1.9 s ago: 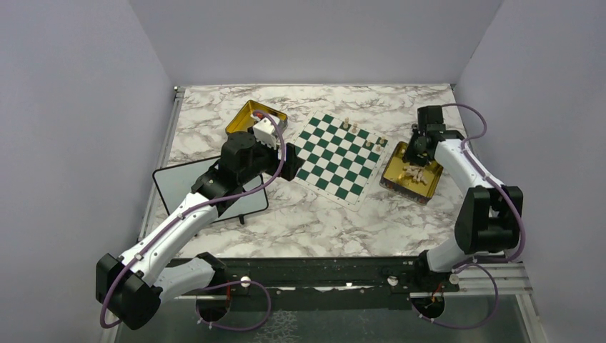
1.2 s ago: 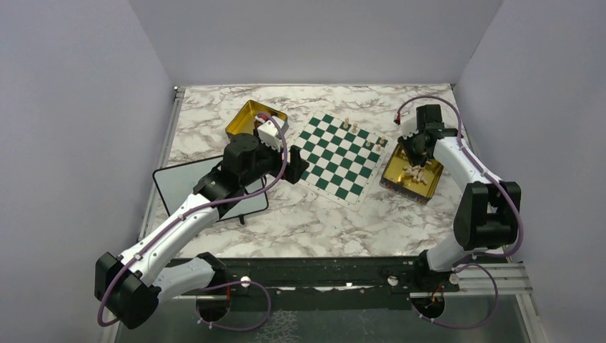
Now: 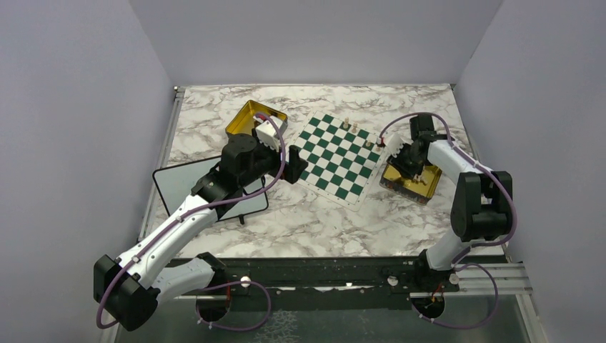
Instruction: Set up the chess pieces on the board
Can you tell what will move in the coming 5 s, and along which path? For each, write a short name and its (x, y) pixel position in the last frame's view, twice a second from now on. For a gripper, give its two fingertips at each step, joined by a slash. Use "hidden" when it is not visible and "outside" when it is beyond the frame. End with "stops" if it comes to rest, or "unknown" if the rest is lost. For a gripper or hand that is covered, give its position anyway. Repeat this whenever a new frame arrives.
light wooden chess piece: hidden hidden hidden (412, 171) hidden hidden (342, 127) (337, 128) (334, 131) (333, 135) (332, 145)
robot's left gripper: (284, 149)/(308, 162) (284, 149)/(307, 162) (282, 148)/(306, 162) (281, 148)/(305, 161) (275, 146)/(301, 157) (285, 146)/(308, 153) (310, 138)/(327, 143) (320, 129)/(335, 136) (327, 128)/(337, 134) (333, 136)/(335, 138) (330, 150)/(331, 153)
robot's right gripper: (403, 176)/(407, 169) (405, 174)/(408, 169) (406, 172)/(408, 168) (408, 169)/(409, 167) (414, 150)/(416, 149) (396, 125)/(398, 124) (351, 122)/(352, 122) (338, 125)/(339, 126) (335, 126)/(336, 126) (334, 133)/(336, 134) (333, 141)/(336, 142)

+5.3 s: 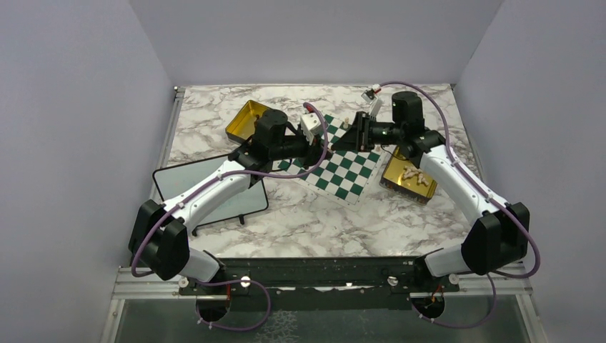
light wooden chess piece: (331, 151) (331, 153) (349, 137) hidden hidden hidden (373, 134) stops
robot's left gripper: (331, 151)/(332, 154) (328, 149)/(333, 159) (308, 143)/(326, 161) (279, 150)/(302, 161) (277, 154)/(301, 167) (275, 152)/(299, 165) stops
robot's right gripper: (332, 148)/(335, 148) (332, 152)/(332, 152) (352, 136)/(353, 136) (369, 121)/(371, 121) (376, 126)/(377, 126) (375, 130)/(377, 130) stops

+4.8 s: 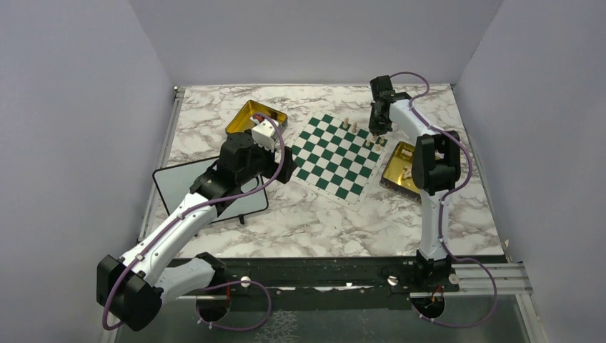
robot's right gripper: (374, 135)/(376, 135) (374, 132)/(375, 133) (373, 133)/(375, 133) (371, 134)/(375, 134) (372, 134)/(375, 134) (373, 134)/(375, 134) (371, 132)/(378, 133) (382, 125)/(390, 126) (419, 149)/(426, 153) (426, 160)/(432, 166) (422, 159)/(430, 167)

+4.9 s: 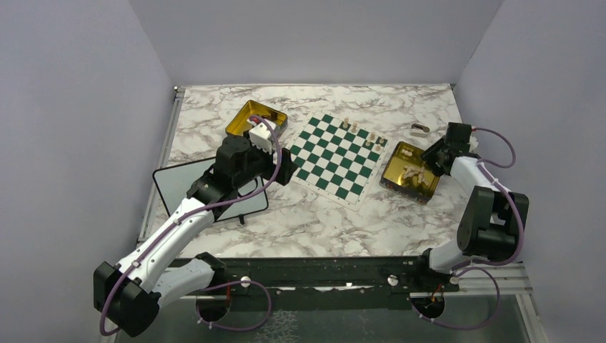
robot's left gripper: (273, 152)/(298, 165) (276, 153)/(299, 166) (275, 153)/(299, 167) (275, 153)/(299, 167) (276, 154)/(299, 167) (278, 155)/(301, 167) (297, 153)/(316, 161) (302, 143)/(321, 152) (285, 159)/(307, 171) stops
robot's right gripper: (422, 158)/(429, 167) (420, 165)/(427, 173) (420, 166)/(425, 173) (422, 168)/(425, 172) (429, 156)/(432, 160) (439, 145)/(444, 148) (430, 145)/(430, 145) (422, 147)/(426, 149) (418, 163)/(425, 163) (413, 174)/(421, 173) (416, 174)/(425, 172)

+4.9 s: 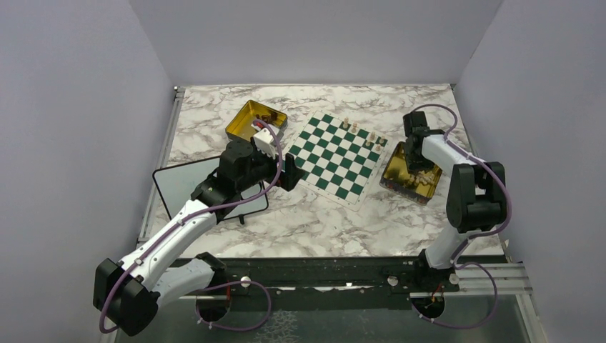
light wooden chess piece: hidden hidden hidden hidden (409, 152) (379, 146) (362, 144) (359, 141) (363, 134) stops
light wooden pawn: hidden hidden hidden hidden (407, 154) (375, 150) (358, 148) (354, 144) (356, 137) stops
robot's left gripper: (282, 158)/(304, 171) (282, 158)/(304, 171) (281, 158)/(304, 171) (277, 159)/(301, 170) (290, 157)/(310, 166) (314, 145)/(328, 155) (329, 142)/(337, 154) (344, 152)/(349, 159) (348, 152)/(353, 159) (347, 141)/(350, 147) (346, 138)/(349, 143)
robot's right gripper: (416, 173)/(425, 172) (417, 175)/(424, 173) (421, 172)/(424, 171) (427, 160)/(430, 159) (420, 145)/(423, 145) (381, 133)/(383, 133) (364, 141)/(365, 142) (364, 135)/(365, 136) (371, 129)/(371, 130) stops

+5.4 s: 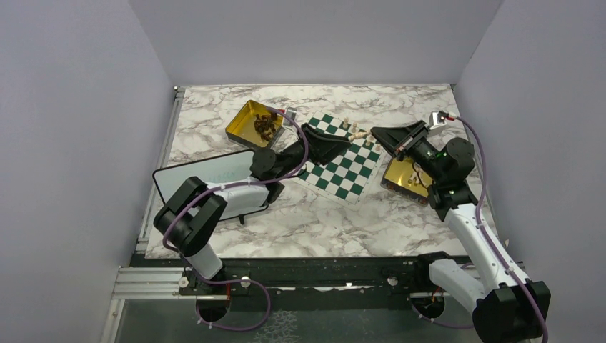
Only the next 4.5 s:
light wooden pawn: (355, 136) (355, 139) (354, 141) (346, 141) (337, 145) (336, 152) (335, 156) (334, 166) (334, 171) (333, 172)
robot's left gripper: (348, 137)/(350, 140) (349, 138)/(351, 140) (349, 140)/(349, 141) (340, 138)/(340, 138) (333, 145)/(333, 145) (333, 151)/(333, 151) (331, 154)/(331, 154) (331, 163)/(331, 163) (331, 168)/(331, 168) (331, 169)/(331, 169)
robot's right gripper: (373, 129)/(373, 131) (371, 131)/(371, 133) (369, 134)/(369, 135) (367, 135)/(368, 137) (367, 143)/(368, 144) (376, 135)/(378, 135) (374, 130)/(376, 130) (369, 123)/(371, 123) (365, 122)/(367, 121) (363, 125)/(364, 124)

